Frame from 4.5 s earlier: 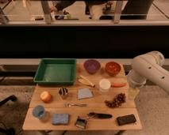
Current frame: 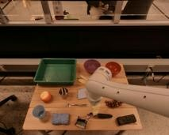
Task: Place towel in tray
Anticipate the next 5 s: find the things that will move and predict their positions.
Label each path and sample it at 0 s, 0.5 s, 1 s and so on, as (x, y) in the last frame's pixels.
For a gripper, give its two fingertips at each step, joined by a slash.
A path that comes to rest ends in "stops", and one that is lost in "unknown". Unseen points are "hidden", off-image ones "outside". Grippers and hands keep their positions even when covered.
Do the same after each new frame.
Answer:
robot's right gripper: (94, 113)/(86, 93) (92, 113)/(82, 94) (86, 112)/(77, 94) (87, 111)/(78, 94) (88, 108)/(78, 91) (89, 104)/(80, 88) (88, 102)/(79, 87) (87, 101)/(79, 86) (87, 101)/(79, 86) stops

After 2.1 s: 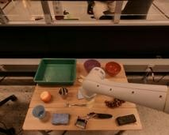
small grey towel: (85, 94) (85, 94) (85, 94) (85, 94) (85, 94) (85, 94) (85, 94) (85, 94) (84, 92) (83, 91) (81, 90)
robot's right gripper: (88, 107)/(79, 90) (88, 103)/(79, 87) (88, 102)/(79, 86) (87, 101)/(78, 86) (87, 101)/(79, 86) (87, 101)/(79, 87) (87, 101)/(79, 87) (88, 102)/(79, 88) (87, 102)/(79, 89) (86, 100)/(80, 92) (83, 98)/(81, 95)

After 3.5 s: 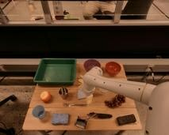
small grey towel: (85, 94) (84, 92) (83, 91) (81, 90) (80, 89) (79, 88) (78, 87) (76, 86) (75, 84) (74, 83) (72, 82)
robot's right gripper: (88, 102)/(79, 88) (87, 102)/(79, 89) (86, 100)/(80, 92) (83, 98)/(81, 95) (83, 96)/(82, 95) (83, 94)/(82, 93) (83, 93)/(83, 92) (82, 91)/(81, 90) (81, 88)/(80, 87) (78, 86)/(77, 85) (75, 84)/(74, 83)

